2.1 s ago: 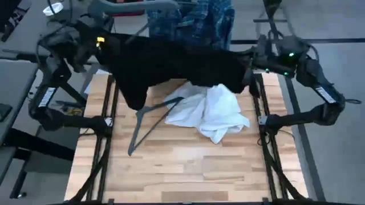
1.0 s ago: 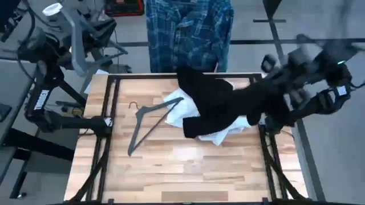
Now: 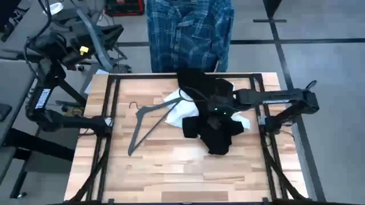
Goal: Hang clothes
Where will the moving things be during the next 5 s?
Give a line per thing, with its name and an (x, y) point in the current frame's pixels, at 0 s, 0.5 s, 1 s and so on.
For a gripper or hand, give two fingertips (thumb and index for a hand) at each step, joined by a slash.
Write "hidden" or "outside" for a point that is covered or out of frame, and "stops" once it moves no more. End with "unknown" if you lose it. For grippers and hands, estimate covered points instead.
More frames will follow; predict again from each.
gray clothes hanger: (98, 39) (102, 43) (128, 67) (155, 91) (156, 101) (158, 112) (159, 122) stops
human hand: outside outside outside outside outside outside outside (268, 167)/(279, 156) (262, 155)/(273, 145) (250, 158)/(260, 148) (260, 161)/(272, 146)
robot's left gripper: (122, 25)/(123, 27) (122, 26)/(123, 27) (142, 49)/(143, 50) (147, 94)/(148, 94) (145, 110)/(146, 111) (144, 118)/(147, 121) (143, 112)/(146, 114) (152, 96)/(155, 97) stops
robot's right gripper: (214, 114)/(214, 114) (212, 114)/(213, 113) (214, 97)/(218, 93) (209, 78)/(213, 74) (209, 72)/(213, 69) (210, 72)/(214, 68) (218, 45)/(223, 40) (229, 9)/(236, 4) (223, 9)/(226, 5) (213, 15)/(214, 12) (216, 8)/(217, 7)

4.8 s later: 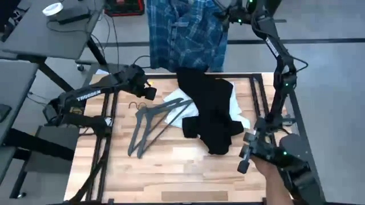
blue plaid shirt: (188, 32) (205, 33) (206, 34) (191, 41) (180, 47) (174, 50) (171, 49) (170, 52) (182, 50) (210, 74) (236, 96)
gray clothes hanger: (184, 1) (197, 1) (198, 2) (178, 17) (162, 28) (153, 33) (148, 30) (136, 41) (126, 22) (113, 26) (128, 39)
human hand: (252, 158)/(262, 148) (273, 165)/(287, 142) (283, 199)/(297, 182) outside outside outside outside outside outside outside outside
robot's left gripper: (151, 94)/(155, 95) (151, 93)/(155, 94) (152, 64)/(155, 67) (134, 17)/(140, 23) (139, 17)/(144, 23) (137, 17)/(140, 20) (136, 19)/(138, 21) (116, 26)/(117, 28) (116, 10)/(118, 11) (110, 14)/(111, 15) (123, 26)/(125, 27)
robot's right gripper: (214, 13)/(214, 12) (225, 3)/(226, 2) (231, 3)/(231, 3) (214, 20)/(215, 19) (199, 36)/(199, 35) (197, 47)/(198, 43) (195, 48)/(196, 44) (231, 36)/(231, 36) (228, 36)/(228, 36) (242, 25)/(242, 25) (270, 66)/(270, 66)

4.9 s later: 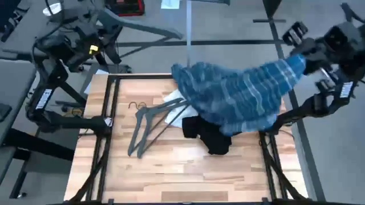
blue plaid shirt: (238, 94) (226, 103) (213, 112) (211, 114) stops
gray clothes hanger: (127, 36) (134, 50) (142, 64) (145, 87) (146, 109) (143, 119) (142, 122) (140, 124) stops
robot's left gripper: (121, 23)/(122, 25) (131, 41)/(133, 43) (136, 59)/(137, 60) (139, 88)/(141, 89) (136, 110)/(138, 111) (132, 121)/(135, 123) (137, 123)/(141, 126) (141, 107)/(142, 113) (139, 105)/(140, 111) (136, 102)/(138, 107) (135, 98)/(138, 103)
robot's right gripper: (282, 58)/(282, 58) (234, 81)/(234, 81) (221, 108)/(225, 105) (220, 113)/(224, 108) (220, 117)/(223, 111) (220, 117)/(223, 111) (221, 113)/(223, 107) (229, 102)/(229, 101) (236, 108)/(238, 103) (258, 116)/(258, 109) (245, 109)/(244, 102)

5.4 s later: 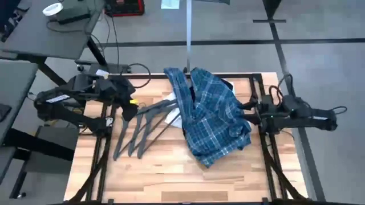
robot's left gripper: (135, 101)/(138, 106) (139, 100)/(141, 105) (139, 101)/(141, 105) (150, 98)/(152, 103) (149, 109)/(149, 114) (143, 112)/(144, 117) stops
robot's right gripper: (238, 115)/(236, 108) (235, 121)/(233, 113) (229, 125)/(227, 118) stops

